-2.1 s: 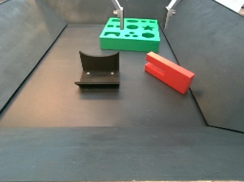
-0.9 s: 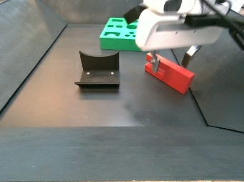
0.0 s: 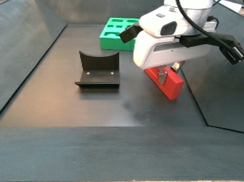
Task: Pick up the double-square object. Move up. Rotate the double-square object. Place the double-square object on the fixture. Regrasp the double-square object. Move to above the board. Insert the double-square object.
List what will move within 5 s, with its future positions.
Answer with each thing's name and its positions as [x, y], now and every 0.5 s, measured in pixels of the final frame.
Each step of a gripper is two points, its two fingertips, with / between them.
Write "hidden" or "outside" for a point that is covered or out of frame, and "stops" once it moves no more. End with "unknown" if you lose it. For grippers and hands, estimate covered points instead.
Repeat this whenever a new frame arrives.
red slotted double-square block: [162, 76] [165, 74] [167, 69] [166, 57] [159, 48] [159, 45] [161, 45] [164, 46] [167, 47] [171, 48] [172, 50]
gripper: [160, 82]/[171, 79] [163, 80]/[173, 78] [165, 75]/[175, 72] [165, 63]/[176, 61] [152, 51]/[165, 49] [152, 50]/[166, 51] [152, 49]/[167, 52] [153, 48]/[166, 53] [154, 48]/[164, 54] [156, 47]/[162, 54] [159, 47]/[160, 54]

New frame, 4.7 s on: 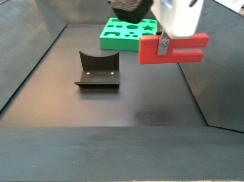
red slotted double-square block: [172, 49] [172, 51] [173, 53] [172, 55] [169, 56] [165, 57] [162, 70] [159, 82] [157, 87] stops
gripper: [157, 47]/[161, 54] [160, 47]/[159, 54] [162, 48]/[156, 54] [164, 49]/[154, 53] [166, 50]/[152, 52] [166, 51]/[151, 51] [164, 63]/[150, 64] [161, 79]/[148, 79] [160, 80]/[147, 81] [160, 80]/[147, 81] [168, 74]/[139, 74]

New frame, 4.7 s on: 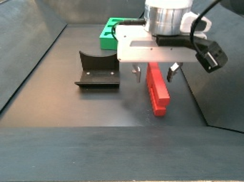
gripper: [167, 80]/[139, 81] [170, 68]/[140, 68] [175, 51]/[143, 52] [171, 51]/[145, 57] [167, 49]/[150, 60] [162, 47]/[155, 62] [156, 47]/[162, 63] [151, 47]/[167, 63] [147, 48]/[172, 61] [144, 50]/[175, 59] [142, 52]/[176, 56]

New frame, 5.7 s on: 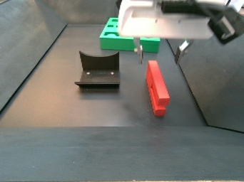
red slotted double-square block: [157, 87] [157, 87] [157, 87] [158, 80] [162, 65] [165, 49] [164, 31] [151, 15] [137, 2] [120, 2] [108, 8]
gripper: [142, 61]/[174, 62] [141, 76]/[170, 77] [139, 87]/[167, 87] [146, 82]/[159, 82] [148, 70]/[161, 70] [150, 54]/[165, 55] [154, 33]/[170, 34] [141, 16]/[157, 17] [127, 6]/[142, 8] [113, 1]/[128, 3] [100, 13]/[114, 14]

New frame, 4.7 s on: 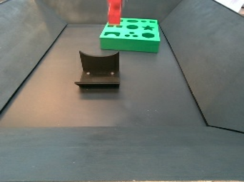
red slotted double-square block: [115, 2] [103, 12] [99, 16] [100, 18] [100, 28] [99, 45] [99, 53] stops
gripper: [108, 5]/[123, 6] [96, 13]/[110, 14] [93, 12]/[107, 12] [94, 10]/[107, 10] [95, 22]/[108, 22] [95, 42]/[107, 42] [87, 36]/[114, 37] [83, 14]/[113, 15] outside outside outside

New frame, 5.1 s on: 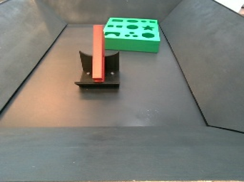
red slotted double-square block: [99, 53] [99, 53] [99, 53] [99, 53] [99, 53] [99, 53] [99, 53] [100, 46] [102, 30] [103, 12] [112, 1]
gripper: outside outside outside outside outside [81, 13]/[112, 11] [83, 36]/[112, 35] [93, 42]/[105, 41] [94, 24]/[108, 22] outside outside

